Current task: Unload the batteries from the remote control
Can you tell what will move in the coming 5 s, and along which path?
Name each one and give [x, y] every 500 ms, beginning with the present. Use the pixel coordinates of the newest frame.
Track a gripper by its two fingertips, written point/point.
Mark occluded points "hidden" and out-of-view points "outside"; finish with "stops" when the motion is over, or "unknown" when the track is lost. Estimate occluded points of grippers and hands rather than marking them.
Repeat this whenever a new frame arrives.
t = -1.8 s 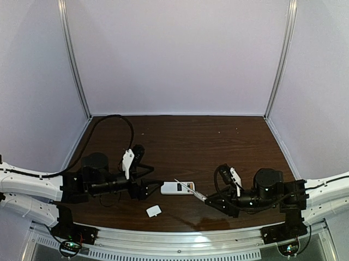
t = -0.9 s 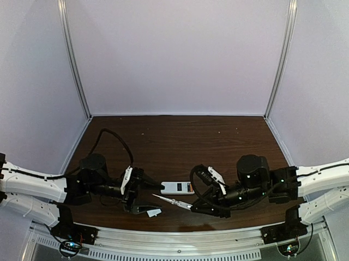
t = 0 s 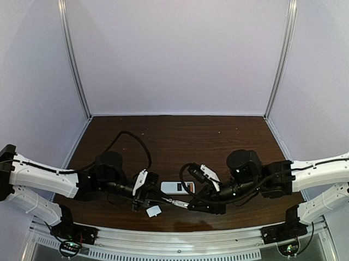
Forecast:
clear-handled screwdriver: [173, 202] [173, 190] [174, 184] [176, 184] [178, 184] [179, 184] stops
left gripper: [171, 198]/[169, 202] [172, 188]/[171, 192] [173, 183]/[173, 187] [175, 183]/[175, 186] stops
right gripper: [189, 204]/[188, 209] [187, 190]/[186, 194] [191, 175]/[182, 194] [191, 174]/[181, 198] [186, 179]/[179, 199] [183, 180]/[177, 198] [183, 179]/[179, 192] [182, 180]/[178, 191] [181, 180]/[178, 191] [181, 180]/[178, 191] [180, 182]/[177, 190]

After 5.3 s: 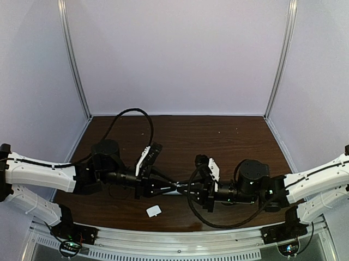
white remote control: [178, 188] [178, 188] [178, 188] [178, 188] [178, 188] [178, 188] [178, 188] [178, 188] [178, 188] [179, 187] [182, 177]
clear-handled screwdriver: [182, 185] [187, 175] [196, 168] [203, 164] [208, 161] [208, 161] [208, 160] [210, 157] [211, 157] [211, 156] [215, 153]
left gripper: [176, 183]/[176, 189] [167, 173]/[176, 186] [164, 173]/[174, 181] [165, 177]/[173, 185] [169, 180]/[173, 195] [171, 179]/[175, 199] [169, 178]/[173, 196] [172, 179]/[175, 197] [174, 180]/[177, 197] [177, 179]/[179, 194] [180, 169]/[183, 184]
right gripper: [179, 183]/[177, 189] [186, 173]/[184, 178] [196, 166]/[193, 171] [204, 162]/[201, 167] [210, 160]/[207, 164] [210, 160]/[207, 164] [210, 159]/[207, 163] [212, 157]/[209, 161] [212, 156]/[209, 160] [213, 156]/[210, 160] [216, 153]/[213, 157]

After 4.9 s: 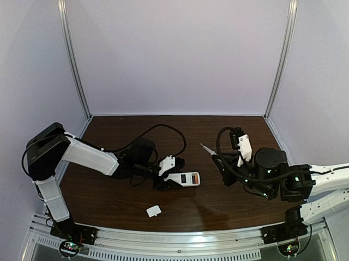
white remote control: [182, 180] [177, 165] [168, 152] [158, 142] [157, 146] [159, 155] [164, 169] [170, 174] [175, 179] [177, 182] [180, 181]
clear-handled screwdriver: [214, 154] [219, 151] [222, 150] [223, 148] [222, 150] [218, 153] [213, 158] [212, 163] [210, 168] [205, 174] [203, 175]
left gripper: [181, 172]/[183, 187] [174, 157]/[179, 172] [164, 146]/[171, 159] [154, 137]/[161, 149] [153, 141]/[161, 153] [155, 150]/[162, 163] [160, 163]/[166, 176] [166, 168]/[172, 182] [172, 172]/[176, 187] [174, 175]/[178, 189] [177, 174]/[181, 189]
right gripper: [215, 154]/[212, 158] [221, 151]/[217, 155] [224, 150]/[220, 153] [225, 149]/[221, 152] [223, 150]/[220, 153] [220, 154]/[216, 157] [215, 158]/[212, 161] [214, 162]/[211, 166] [212, 167]/[210, 171] [208, 173]/[206, 176] [205, 173]/[204, 177]

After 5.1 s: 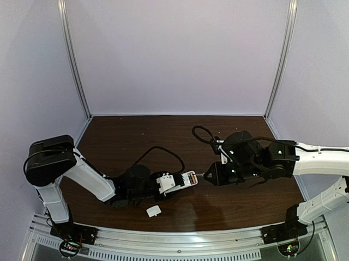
clear-handled screwdriver: [202, 175] [202, 177] [202, 178] [202, 178] [201, 177] [199, 177] [198, 178] [196, 178] [194, 179] [197, 179] [197, 181]
right gripper: [205, 173]/[203, 177] [204, 175]/[202, 179] [202, 176]/[201, 181] [201, 176]/[201, 181] [200, 175]/[200, 180] [198, 175]/[199, 180] [196, 176]/[197, 180] [194, 176]/[195, 181] [193, 177]/[193, 182] [196, 177]/[196, 182] [197, 179]/[196, 184]

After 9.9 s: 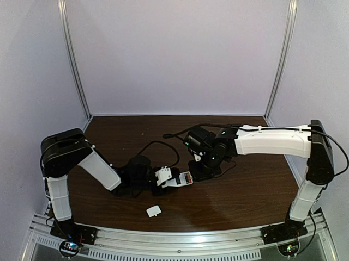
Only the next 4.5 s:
clear-handled screwdriver: [194, 179] [193, 181] [194, 181] [195, 181] [196, 183] [197, 185] [198, 186] stops
right gripper: [194, 177]/[194, 182] [192, 178]/[193, 183] [192, 178]/[193, 183] [196, 179]/[195, 183] [197, 182]/[196, 186] [198, 184]/[196, 188] [199, 185]/[197, 190] stops

